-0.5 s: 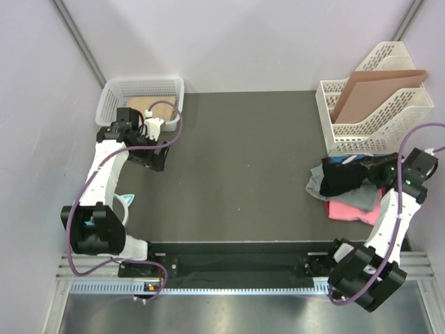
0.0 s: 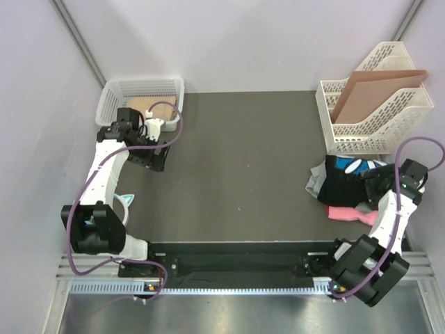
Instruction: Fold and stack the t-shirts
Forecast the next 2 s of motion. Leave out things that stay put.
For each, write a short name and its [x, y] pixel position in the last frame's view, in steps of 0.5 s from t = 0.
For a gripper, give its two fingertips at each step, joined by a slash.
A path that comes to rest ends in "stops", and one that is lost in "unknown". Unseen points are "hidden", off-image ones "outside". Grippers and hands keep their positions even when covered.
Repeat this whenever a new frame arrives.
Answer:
robot's right gripper: [359, 177]/[365, 198] [351, 164]/[362, 187] [354, 171]/[361, 193] [351, 171]/[358, 193] [279, 113]/[296, 122]

